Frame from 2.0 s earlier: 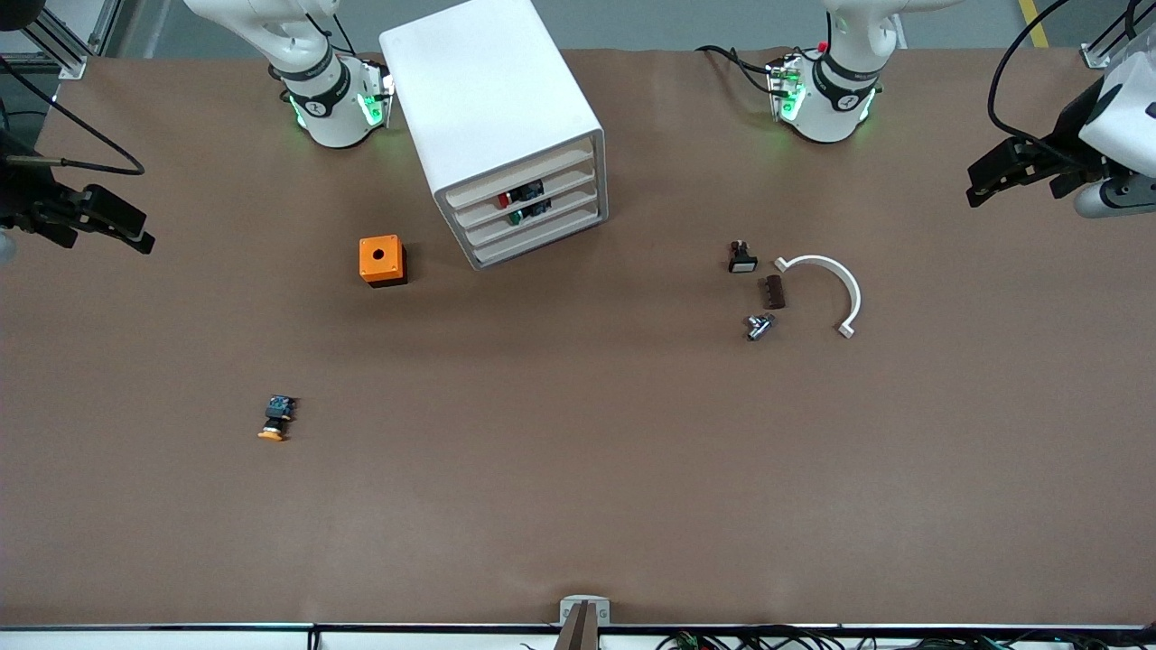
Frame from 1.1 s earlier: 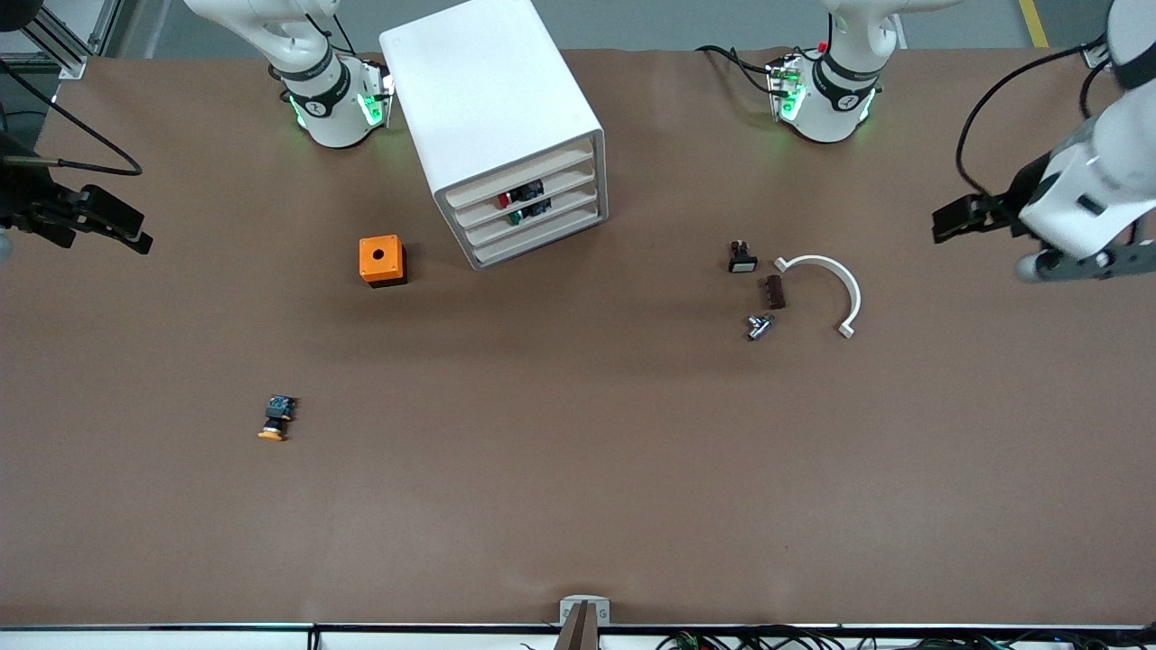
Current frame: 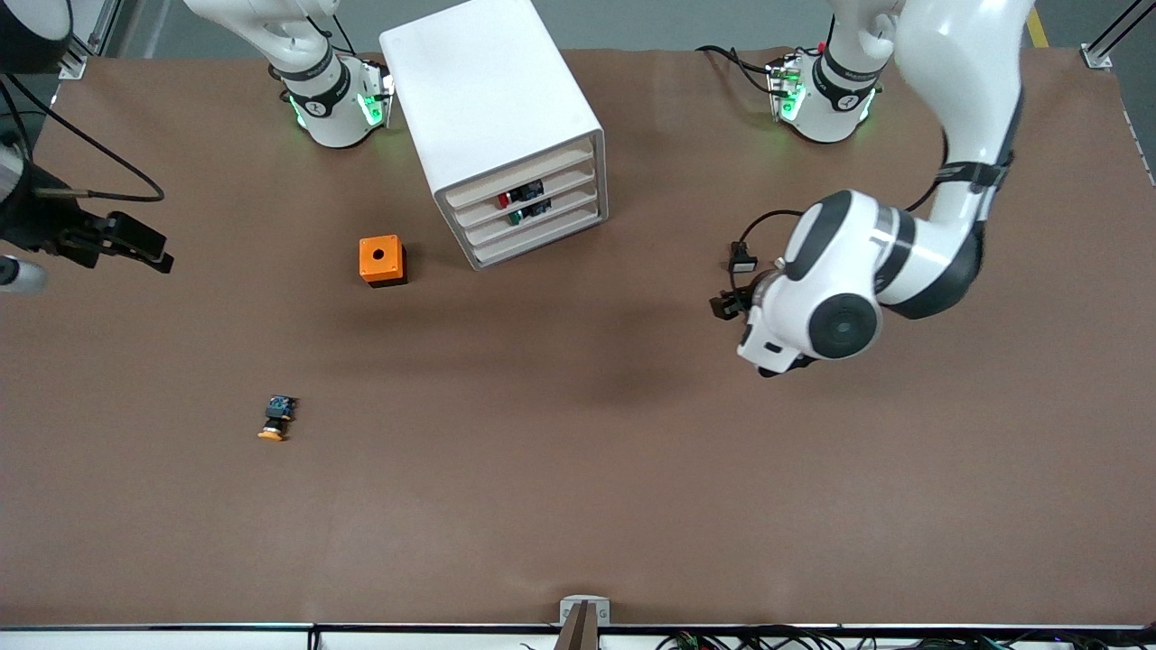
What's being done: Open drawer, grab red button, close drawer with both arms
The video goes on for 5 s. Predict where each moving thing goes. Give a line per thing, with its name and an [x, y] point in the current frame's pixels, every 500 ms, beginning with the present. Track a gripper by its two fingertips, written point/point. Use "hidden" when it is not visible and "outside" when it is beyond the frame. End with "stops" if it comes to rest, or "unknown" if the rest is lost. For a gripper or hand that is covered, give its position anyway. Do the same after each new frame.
red push button: [520, 193] [520, 193] [520, 193] [520, 193] [520, 193] [520, 194] [530, 211] [553, 250] [562, 275] stops
white cabinet drawer: [499, 143] [499, 143] [499, 143] [499, 143] [499, 143] [499, 143] [507, 161] [531, 205] [542, 229] stops
robot's left gripper: [727, 296]/[778, 276] [648, 283]/[686, 249] [613, 263]/[631, 219] [586, 247]/[586, 208] [568, 225]/[561, 194] [556, 204]/[550, 183] [554, 202]/[553, 197] [581, 253]/[580, 247] [597, 280]/[597, 265] [636, 313]/[640, 269] [708, 306]/[724, 255]
robot's right gripper: [98, 261]/[167, 266] [156, 314]/[221, 316] [202, 344]/[262, 345] [255, 341]/[307, 352] [335, 315]/[384, 338] [390, 302]/[432, 337] [434, 287]/[469, 329] [483, 273]/[518, 315] [518, 253]/[556, 290] [539, 257]/[572, 293] [554, 255]/[585, 291]

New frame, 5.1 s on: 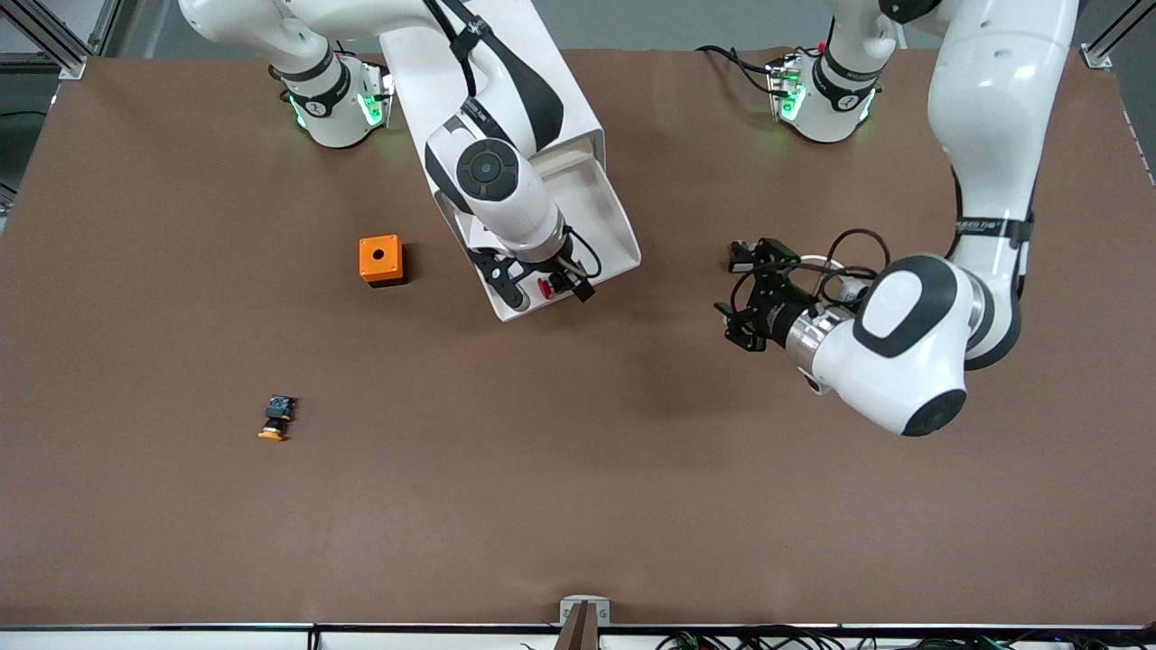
red push button: [562, 280] [562, 280] [502, 298] [407, 342] [334, 403] [325, 430] stops
white cabinet drawer: [544, 233] [544, 233] [544, 233] [544, 233] [541, 229] [526, 201] [499, 143] stops
robot's left gripper: [719, 302]/[737, 248] [729, 283]/[769, 235] [721, 298]/[771, 266] [636, 313]/[687, 295] [576, 309]/[625, 298] [551, 273]/[597, 258] [525, 222]/[569, 206] [522, 216]/[566, 199] [608, 278]/[654, 248] [732, 298]/[788, 269] [863, 269]/[929, 249]
robot's right gripper: [554, 258]/[583, 291] [559, 268]/[573, 285] [502, 281]/[521, 297] [386, 330]/[409, 339] [326, 404]/[347, 406] [312, 427]/[334, 427] [313, 425]/[334, 425] [312, 424]/[337, 424] [270, 437]/[318, 436] [203, 406]/[261, 402] [137, 335]/[202, 335]

